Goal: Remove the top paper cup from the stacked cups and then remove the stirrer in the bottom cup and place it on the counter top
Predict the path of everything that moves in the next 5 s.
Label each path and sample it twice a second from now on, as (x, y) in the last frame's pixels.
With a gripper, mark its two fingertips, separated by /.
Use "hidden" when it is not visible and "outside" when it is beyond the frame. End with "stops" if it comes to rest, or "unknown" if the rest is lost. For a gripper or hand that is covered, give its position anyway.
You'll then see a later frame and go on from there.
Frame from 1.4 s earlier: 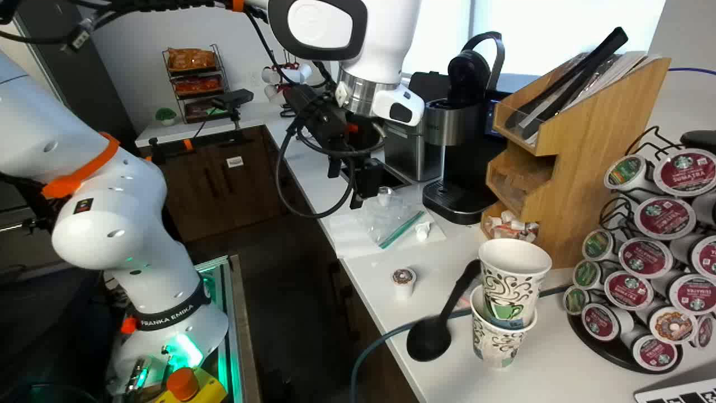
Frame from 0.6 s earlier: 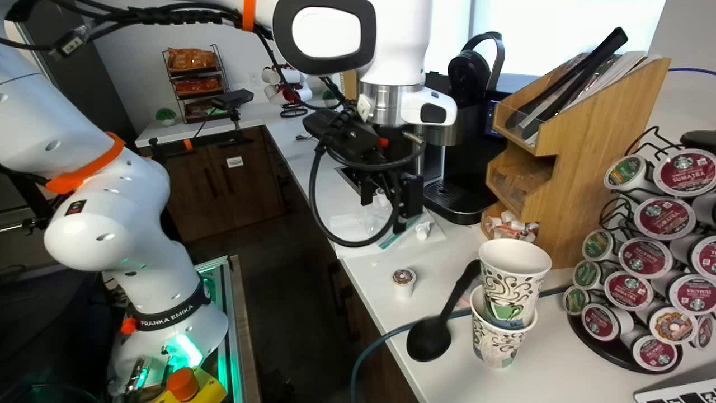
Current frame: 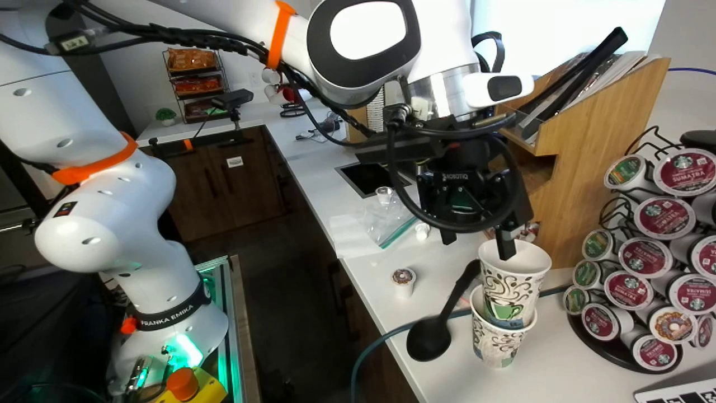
patterned paper cup: (512, 285) (514, 286) (515, 287) (517, 285) (525, 252) (502, 222) (469, 193) (451, 193) (444, 211) (443, 230) (452, 235)
gripper: (507, 257)/(452, 244) (514, 241)/(458, 233) (497, 263)/(458, 253) (500, 256)/(492, 255) (506, 236)/(503, 235) (462, 140)/(460, 140) (440, 159)/(438, 159) (435, 168)/(434, 167) (429, 189)/(428, 188) (431, 210)/(429, 209) (441, 216)/(439, 215)

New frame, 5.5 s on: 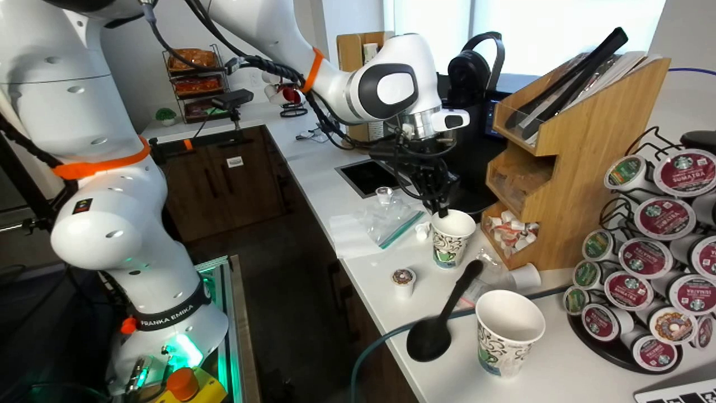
gripper: (444, 217)/(438, 215) (456, 210)/(433, 205) (471, 194)/(439, 188) (470, 199)/(438, 191) (479, 205)/(445, 194) (505, 209)/(457, 195) (512, 229)/(445, 209) (534, 237)/(463, 218) (558, 301)/(483, 271) (562, 319)/(489, 288) (563, 319)/(489, 288)

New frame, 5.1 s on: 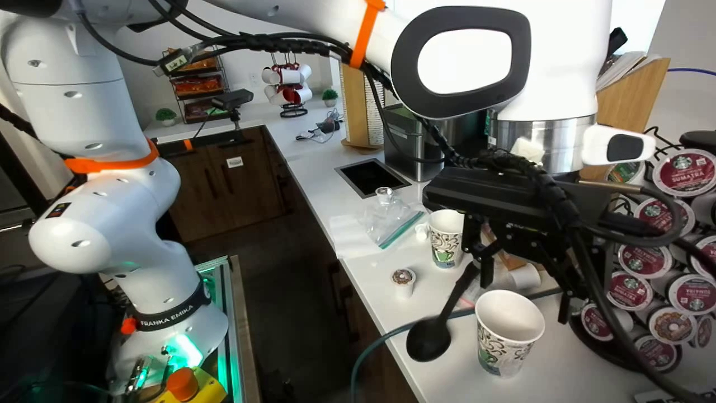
gripper: (563, 319)/(489, 288) (570, 310)/(493, 281) (568, 290)/(496, 268) (525, 284)/(478, 268) (493, 304)/(453, 282) (504, 325)/(456, 290) (503, 313)/(452, 278) (503, 317)/(453, 284) (541, 345)/(473, 301) (543, 323)/(477, 286) (542, 334)/(487, 303)

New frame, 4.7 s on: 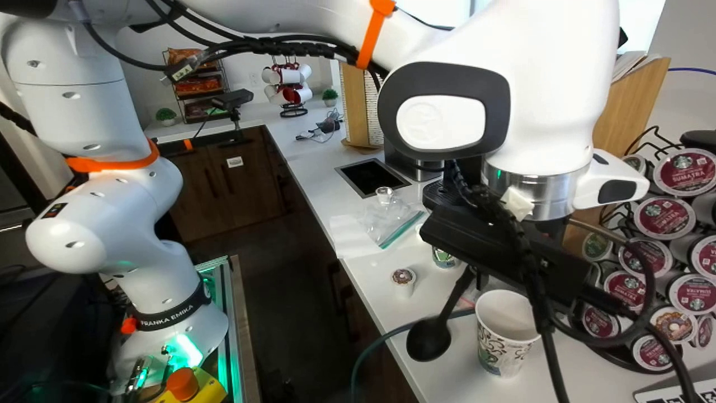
patterned paper cup: (508, 332) (508, 332) (508, 332) (508, 332) (497, 334) (482, 339) (488, 345) (496, 347) (492, 333) (485, 348) (482, 358)
thin dark coffee stirrer: hidden hidden hidden hidden hidden hidden hidden (492, 374) hidden hidden (483, 357)
gripper: (545, 323)/(483, 290) (538, 334)/(493, 309) (541, 325)/(501, 304) (518, 322)/(492, 307) (498, 342)/(471, 324) (486, 362)/(478, 356) (489, 363)/(488, 362) (520, 341)/(520, 341) (504, 312)/(503, 311) (479, 320)/(479, 320) (456, 344)/(455, 344)

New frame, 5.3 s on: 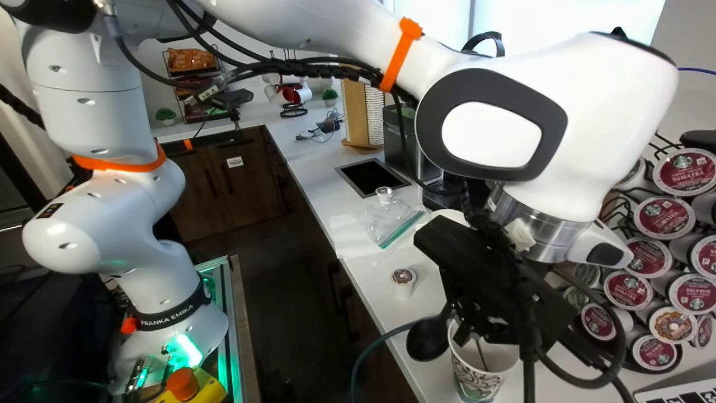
patterned paper cup: (482, 359) (482, 359) (482, 359) (482, 359) (482, 359) (482, 359) (483, 358) (483, 356) (484, 349) (485, 341) (486, 341)
gripper: (460, 344)/(460, 344) (476, 323)/(475, 323) (490, 345)/(467, 326) (503, 368)/(456, 326) (487, 360)/(466, 340) (480, 367)/(462, 348) (466, 367)/(464, 365) (484, 371)/(482, 368) (508, 342)/(505, 339) (495, 285)/(492, 283) (488, 246)/(485, 245)

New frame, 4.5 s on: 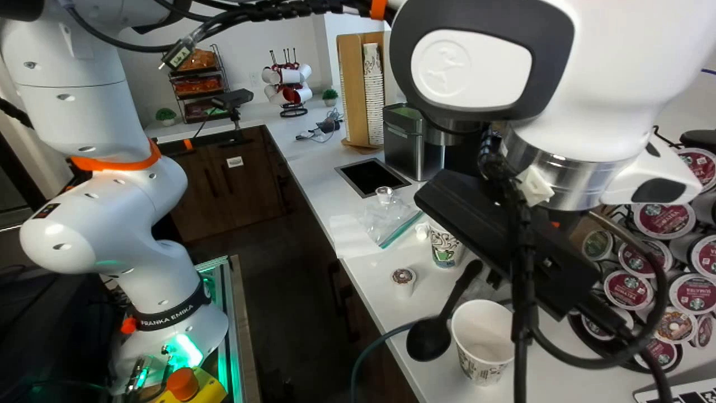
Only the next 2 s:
thin dark coffee stirrer: hidden hidden hidden (432, 212) (414, 234)
gripper: (496, 289)/(494, 287) (488, 248)/(485, 247) (459, 217)/(457, 216) (432, 196)/(431, 195) (419, 184)/(412, 183)

